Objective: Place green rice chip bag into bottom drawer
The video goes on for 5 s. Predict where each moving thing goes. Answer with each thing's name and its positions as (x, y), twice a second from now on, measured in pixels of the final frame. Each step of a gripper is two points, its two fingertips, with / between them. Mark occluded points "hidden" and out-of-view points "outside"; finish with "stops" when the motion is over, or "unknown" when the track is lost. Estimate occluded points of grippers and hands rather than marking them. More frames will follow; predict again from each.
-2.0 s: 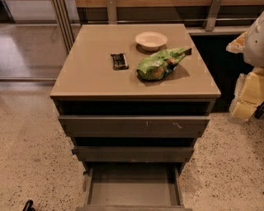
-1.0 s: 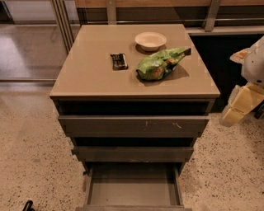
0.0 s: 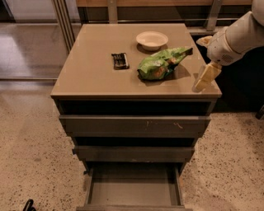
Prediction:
green rice chip bag: (162, 63) (159, 64) (152, 64) (151, 64) (150, 64) (151, 62) (157, 55) (169, 61) (173, 76) (176, 87) (173, 91)
robot gripper with yellow fingers: (195, 90)/(197, 42) (180, 80)/(180, 38) (165, 76)/(162, 45) (164, 73)/(162, 48) (163, 70)/(161, 51) (165, 65)/(163, 49) (172, 56)/(168, 41) (186, 63)/(180, 45) (190, 81)/(186, 61) (193, 93)/(191, 73) (190, 100)/(189, 79)

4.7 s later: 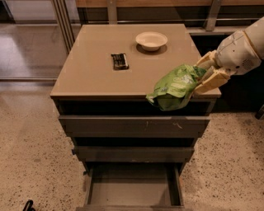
green rice chip bag: (176, 87) (172, 94) (171, 109) (169, 126) (168, 130) (165, 133) (156, 147) (149, 160) (148, 165) (145, 169) (143, 173)
robot gripper with yellow fingers: (193, 93)/(191, 73) (188, 103)/(189, 82) (185, 120)/(189, 99) (183, 137)/(190, 118) (180, 141)/(188, 123) (177, 143)/(185, 127) (167, 156)/(174, 143) (158, 169)/(165, 158) (156, 173)/(163, 164) (153, 176)/(160, 168) (150, 180)/(156, 173)

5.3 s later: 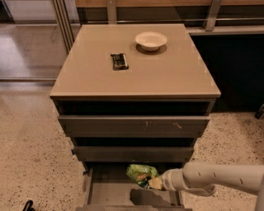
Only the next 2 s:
green rice chip bag: (143, 176) (143, 179) (144, 183) (145, 185) (145, 185)
robot gripper with yellow fingers: (149, 183)/(154, 176) (148, 185)/(152, 179) (149, 187)/(152, 182) stops

